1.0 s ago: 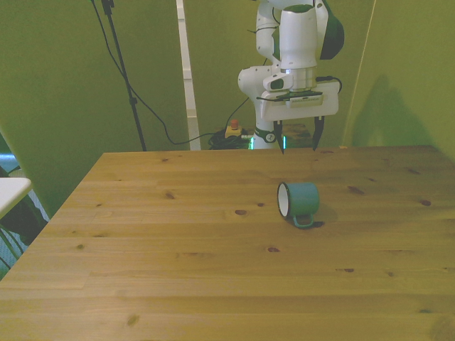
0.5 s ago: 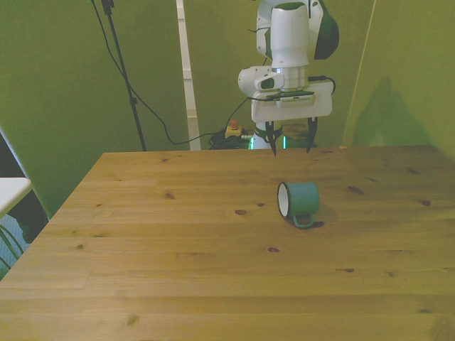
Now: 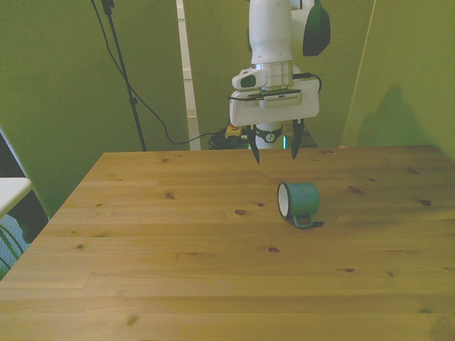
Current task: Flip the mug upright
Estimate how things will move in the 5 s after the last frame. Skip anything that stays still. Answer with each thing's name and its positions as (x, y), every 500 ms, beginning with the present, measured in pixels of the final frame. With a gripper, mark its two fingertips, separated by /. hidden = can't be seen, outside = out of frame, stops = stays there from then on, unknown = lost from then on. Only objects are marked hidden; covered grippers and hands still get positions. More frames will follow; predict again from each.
teal enamel mug: (299, 202) (299, 202) (299, 202) (299, 202) (300, 202) (301, 202) (304, 202) (312, 201) (321, 198) (321, 194) (312, 181)
gripper: (262, 151)/(294, 147) (257, 161)/(288, 151) (251, 182)/(281, 165) (265, 192)/(289, 169) (291, 198)/(310, 171) (308, 196)/(325, 168) (309, 192)/(326, 164) (309, 185)/(319, 168) (312, 179)/(316, 172) (319, 170)/(319, 170) (308, 158)/(308, 158)

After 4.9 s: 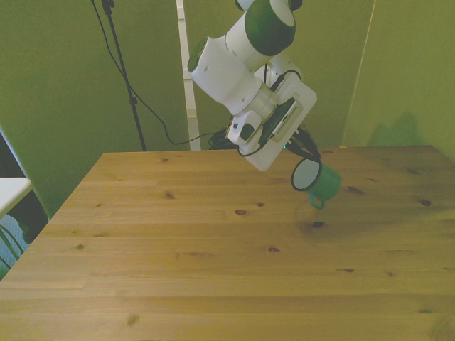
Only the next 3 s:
teal enamel mug: (317, 180) (293, 181) (277, 184) (270, 189) (268, 192) (266, 194) (264, 195)
gripper: (314, 158)/(314, 157) (294, 154)/(294, 154) (287, 165)/(287, 165) (284, 169)/(284, 169) (282, 174)/(282, 174) (280, 174)/(284, 174) (271, 156)/(290, 157)

